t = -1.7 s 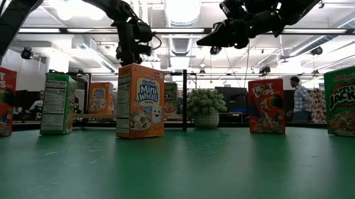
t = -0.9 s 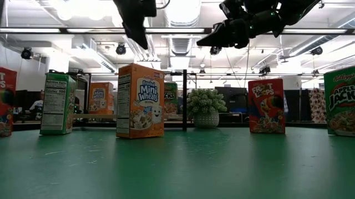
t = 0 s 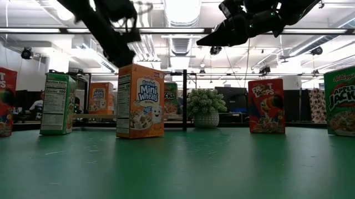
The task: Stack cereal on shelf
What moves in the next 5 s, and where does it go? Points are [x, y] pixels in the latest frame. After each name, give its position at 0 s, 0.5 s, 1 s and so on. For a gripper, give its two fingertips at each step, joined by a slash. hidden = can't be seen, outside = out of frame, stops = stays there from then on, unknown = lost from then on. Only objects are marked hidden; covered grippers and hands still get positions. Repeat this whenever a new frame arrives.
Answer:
robot's left gripper: [133, 77]/[135, 79] [140, 99]/[140, 99] [140, 102]/[140, 102] [138, 102]/[139, 102] [133, 104]/[133, 104] [131, 102]/[131, 102] [138, 94]/[138, 94] [141, 95]/[141, 95] [142, 92]/[142, 92] [141, 88]/[141, 88] [150, 49]/[150, 49]

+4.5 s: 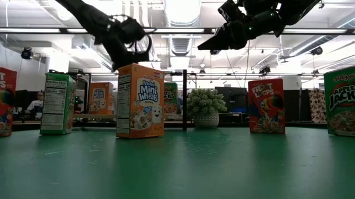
robot's left gripper: [141, 88]/[141, 88] [150, 49]/[150, 49] [127, 19]/[127, 19] [114, 4]/[114, 4] outside outside outside outside outside outside outside
robot's right gripper: [197, 48]/[197, 48] [197, 48]/[197, 48] [191, 26]/[191, 26] [182, 12]/[182, 12] [164, 26]/[164, 26] [150, 35]/[148, 39] [151, 47]/[144, 56] [150, 78]/[142, 84] [148, 77]/[143, 82] [135, 57]/[134, 65] [132, 39]/[133, 47]

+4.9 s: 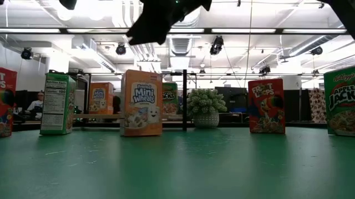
orange Mini Wheats cereal box: [141, 103] [141, 103] [141, 103] [142, 103] [142, 103] [132, 82] [119, 62] [114, 66] [113, 80] [112, 94] [112, 94]
robot's right gripper: [128, 36]/[130, 44] [135, 47]/[136, 57] [151, 77]/[147, 85] [146, 81]/[143, 87] [145, 82]/[143, 87] [134, 64]/[135, 69] [123, 39]/[125, 44] [118, 52]/[121, 55] [117, 76]/[121, 78] [116, 82]/[121, 84] [125, 68]/[129, 71]

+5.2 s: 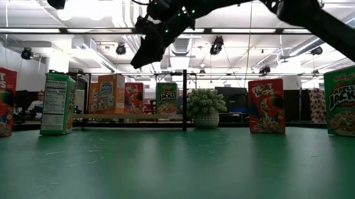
orange Mini Wheats cereal box: [112, 94] [112, 94] [112, 94] [112, 94] [112, 94] [112, 94] [112, 94] [111, 94] [106, 94] [96, 88] [92, 89]
robot's left gripper: outside outside [114, 2]/[114, 2] [106, 40]/[106, 40] [106, 65]/[105, 65] [115, 66]/[110, 64] [119, 74]/[112, 72] [114, 83]/[107, 81] [113, 82]/[109, 81] [100, 76]/[96, 76] [96, 77]/[92, 77]
robot's right gripper: [132, 64]/[134, 67] [145, 63]/[144, 67] [170, 44]/[167, 48] [187, 40]/[184, 43] [190, 46]/[188, 47] [194, 49]/[191, 51] stops

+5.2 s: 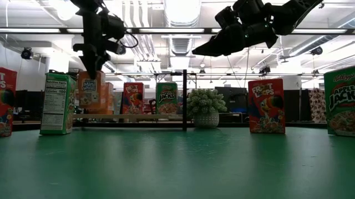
robot's left gripper: [96, 79]/[93, 79] [94, 84]/[90, 83] [95, 84]/[92, 84] [95, 84]/[92, 84] [95, 83]/[91, 84] [96, 71]/[94, 72] [86, 73]/[86, 73] [84, 78]/[84, 78] [83, 77]/[83, 77] [86, 76]/[86, 76] [84, 78]/[84, 78]

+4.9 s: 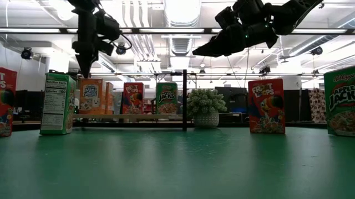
robot's left gripper: [85, 78]/[85, 78] [84, 78]/[84, 78] [88, 74]/[88, 74] [124, 33]/[124, 33] outside outside stops
robot's right gripper: [195, 51]/[192, 53] [195, 51]/[192, 53] [195, 51]/[192, 53] [193, 39]/[190, 46] [203, 31]/[202, 44] [280, 53]/[286, 63] [322, 55]/[337, 61] [348, 74]/outside [351, 78]/outside [350, 78]/outside [348, 79]/outside

